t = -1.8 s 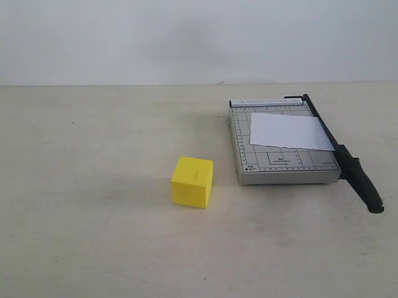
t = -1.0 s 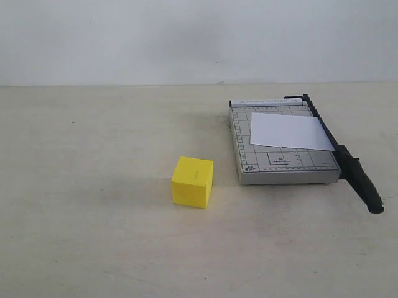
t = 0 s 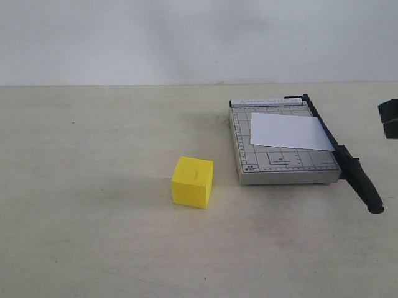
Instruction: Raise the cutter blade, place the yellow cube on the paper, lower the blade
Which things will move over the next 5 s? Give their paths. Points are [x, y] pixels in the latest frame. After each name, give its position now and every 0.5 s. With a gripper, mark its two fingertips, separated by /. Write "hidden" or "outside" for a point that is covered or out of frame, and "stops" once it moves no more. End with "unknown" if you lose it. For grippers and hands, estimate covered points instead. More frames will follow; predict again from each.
robot's right gripper: outside [396, 138]/outside [378, 121]/outside outside outside outside outside [385, 71]/outside [374, 143]/outside [381, 164]/outside [368, 190]/outside

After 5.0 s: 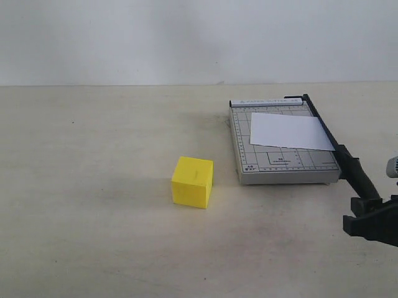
black cutter blade arm: [348, 161] [348, 161] [349, 160] [351, 148] [354, 131] [355, 125] stops
robot's right gripper: [368, 190]/outside [379, 190]/[393, 191] [379, 190]/[392, 190] [387, 166]/outside outside outside outside outside outside outside outside

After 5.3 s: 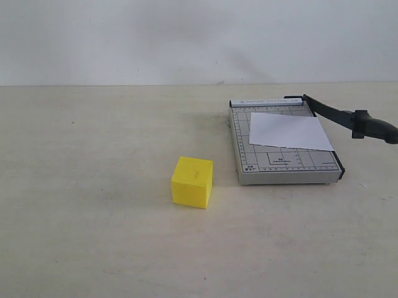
white paper sheet: [290, 132] [290, 132] [290, 132] [290, 132] [294, 132] [305, 133] [308, 133] [312, 134] stops
robot's left gripper: outside outside [195, 118]/[197, 118] [274, 120]/[276, 121] [273, 139]/[275, 140] [291, 133]/[293, 133] [277, 124]/[279, 125] [291, 134]/[293, 134] [243, 80]/[245, 80] [196, 130]/[198, 130] [174, 134]/[232, 140]

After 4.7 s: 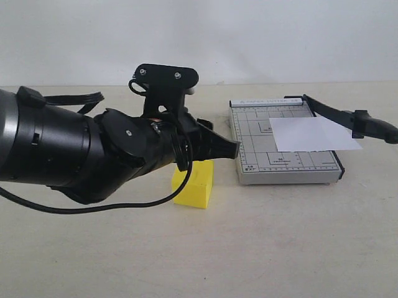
yellow cube: [192, 182] [194, 182] [195, 183] [209, 162] [277, 109] [301, 118] [297, 122] [295, 117] [294, 122] [291, 120] [291, 120]
robot's left gripper: [193, 130]/[213, 134] [175, 144]/[233, 149] [174, 174]/[227, 185] [184, 175]/[218, 183] [271, 97]/[309, 109] [289, 119]/[314, 138] [285, 111]/[311, 128] [285, 107]/[310, 125] [279, 104]/[311, 126] [288, 66]/[323, 83] [298, 12]/[300, 13]

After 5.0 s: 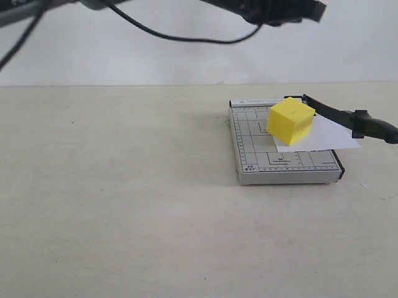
robot's left gripper: [298, 12]/[300, 13] [183, 34]/[185, 35] outside outside outside outside outside stops
robot's right gripper: outside outside outside outside outside outside outside [393, 41]/outside [379, 102]/outside [386, 114]/outside [389, 115]/outside

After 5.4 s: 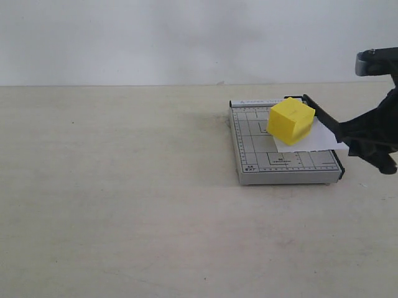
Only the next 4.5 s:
white paper sheet: [313, 134] [312, 135] [303, 135] stops
black cutter blade arm: [354, 138] [352, 147] [349, 157] [349, 160] stops
robot's right gripper: [383, 141]/[397, 140] [375, 156]/[389, 155] [369, 171]/[383, 170] [367, 175]/[381, 175] [353, 182]/[384, 182] [374, 141]/outside outside outside outside outside

